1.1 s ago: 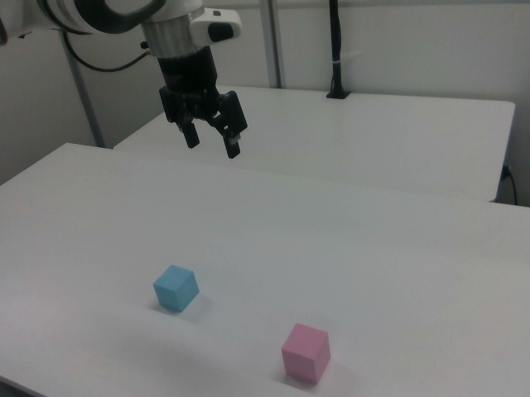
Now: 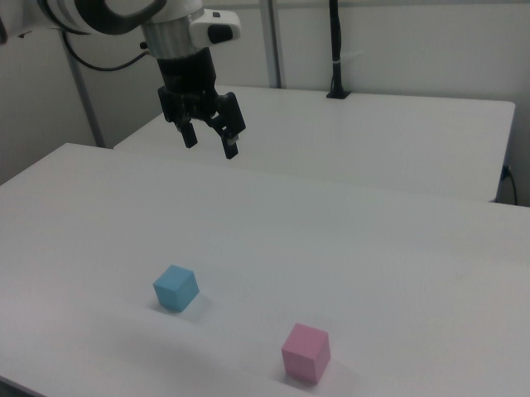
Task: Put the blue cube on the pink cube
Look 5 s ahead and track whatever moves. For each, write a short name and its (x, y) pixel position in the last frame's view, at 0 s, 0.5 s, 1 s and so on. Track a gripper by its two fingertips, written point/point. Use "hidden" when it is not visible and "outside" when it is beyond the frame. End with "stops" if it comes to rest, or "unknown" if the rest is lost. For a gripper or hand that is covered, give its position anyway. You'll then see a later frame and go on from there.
blue cube: (176, 289) (176, 289) (176, 289) (176, 289) (176, 289) (176, 289) (187, 289) (217, 289) (248, 290) (270, 299) (286, 313)
black robot gripper: (191, 146)/(232, 157) (174, 173)/(215, 183) (156, 200)/(198, 210) (148, 227)/(188, 237) (152, 253)/(187, 264) (155, 270)/(188, 280) (168, 279)/(200, 289) (199, 279)/(231, 292) (230, 279)/(262, 295) (252, 289)/(287, 306) (267, 306)/(308, 323)

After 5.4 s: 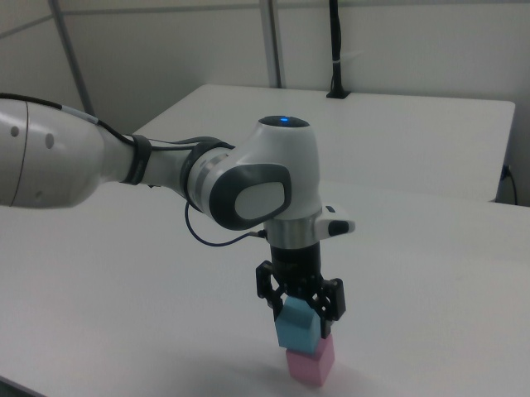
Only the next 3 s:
black robot gripper: (279, 319)/(325, 337) (283, 302)/(331, 321) (260, 259)/(303, 281) (230, 208)/(267, 234) (201, 160)/(233, 188) (199, 161)/(233, 182) (196, 161)/(233, 175)

